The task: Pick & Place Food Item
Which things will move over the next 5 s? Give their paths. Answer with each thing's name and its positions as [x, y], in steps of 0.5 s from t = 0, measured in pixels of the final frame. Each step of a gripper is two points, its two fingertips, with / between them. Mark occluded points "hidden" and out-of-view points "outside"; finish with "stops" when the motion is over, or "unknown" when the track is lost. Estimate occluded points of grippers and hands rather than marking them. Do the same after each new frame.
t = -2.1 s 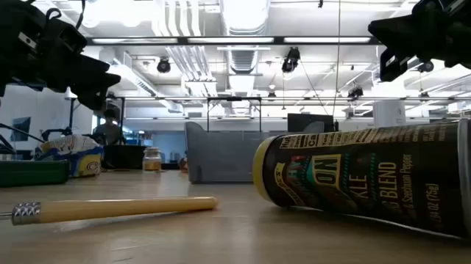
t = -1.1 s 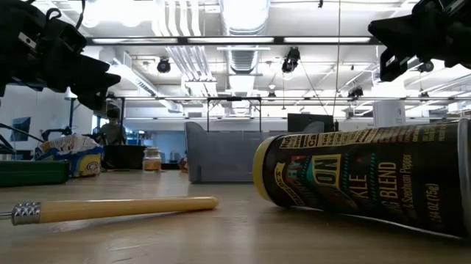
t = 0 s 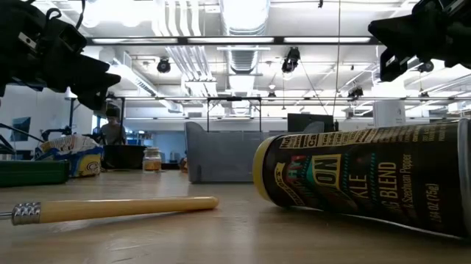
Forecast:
robot's left gripper: [119, 80]/[107, 70] [119, 80]/[107, 70] [119, 80]/[107, 70] [119, 80]/[108, 69] [138, 63]/[133, 48] [155, 31]/[150, 11] [158, 22]/[152, 2] [158, 23]/[153, 4] [158, 24]/[153, 4] [158, 27]/[153, 7] [157, 28]/[153, 8]
robot's right gripper: [369, 27]/[368, 29] [364, 11]/[364, 12] [340, 48]/[340, 49] [351, 75]/[352, 75] [369, 86]/[370, 87] [390, 108]/[391, 108] [390, 107]/[392, 108] [390, 109]/[391, 109] [389, 108]/[390, 109] [401, 120]/[408, 124] [439, 151]/[457, 156]

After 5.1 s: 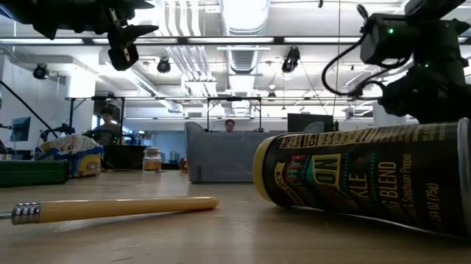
robot's left gripper: [157, 28]/[153, 8] [157, 28]/[153, 8] [156, 33]/[152, 13] [158, 37]/[156, 19] [160, 39]/[157, 22] [160, 39]/[158, 22] [158, 46]/[156, 29] stops
robot's right gripper: [448, 158]/[466, 161] [470, 188]/outside [459, 168]/[461, 168] outside outside outside outside outside outside outside outside

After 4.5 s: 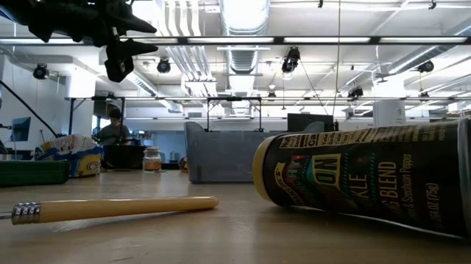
red ramen noodle packet: hidden hidden hidden hidden hidden hidden hidden hidden hidden [349, 68] [311, 62]
robot's right gripper: outside outside outside [450, 58]/[465, 74] [432, 121]/[446, 135] [425, 158]/[438, 167] [419, 172]/[427, 179] [422, 174]/[422, 174] [396, 126]/[396, 126] [359, 57]/[359, 57] [295, 8]/[295, 9]

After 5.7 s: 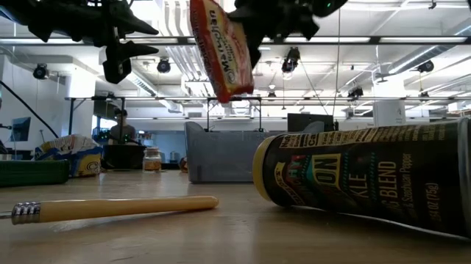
red ramen noodle packet: [222, 48] [207, 62] [210, 76] [201, 112] [205, 128] [208, 133] [210, 137] stops
robot's right gripper: [229, 18]/[229, 18] [218, 34]/[218, 34] [218, 43]/[218, 43] [204, 78]/[204, 78] [205, 89]/[205, 89] [201, 100]/[201, 100] [206, 109]/[206, 111] [205, 91]/[201, 111] [236, 62]/[239, 84] [325, 39]/[326, 63] [402, 60]/[397, 85]

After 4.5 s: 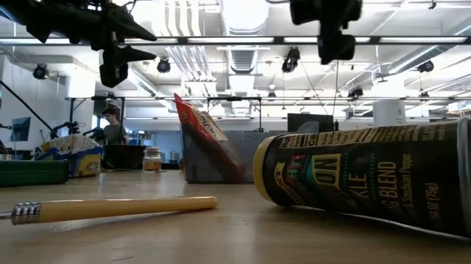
robot's left gripper: [155, 57]/[155, 40] [155, 57]/[155, 41] [145, 68]/[146, 51] [139, 95]/[144, 80] [155, 101]/[161, 93] [148, 134]/[158, 129] [155, 134]/[166, 133] [150, 146]/[161, 145] [145, 155]/[155, 155] [149, 156]/[159, 155] [152, 155]/[156, 155]
robot's right gripper: [325, 39]/[326, 63] [402, 60]/[397, 85] outside outside/[466, 114] [430, 96]/[425, 106] [424, 92]/[417, 96] [404, 73]/[401, 79] stops

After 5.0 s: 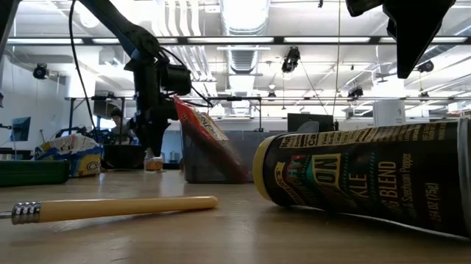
small glass spice jar: [153, 160] [141, 127] [128, 95] [119, 69] hidden hidden hidden hidden hidden hidden hidden
robot's left gripper: [152, 155]/[156, 155] [148, 155]/[153, 154] [136, 124]/[139, 119] [97, 47]/[87, 29] outside outside outside outside outside outside outside
robot's right gripper: [404, 74]/[404, 79] [404, 74]/[404, 79] [374, 80]/[375, 82] [339, 80]/[337, 85] [335, 78]/[339, 85] [333, 77]/[338, 85] [333, 77]/[338, 85] [332, 77]/[337, 85] [328, 75]/[334, 84] [325, 74]/[331, 83] [325, 73]/[331, 83]

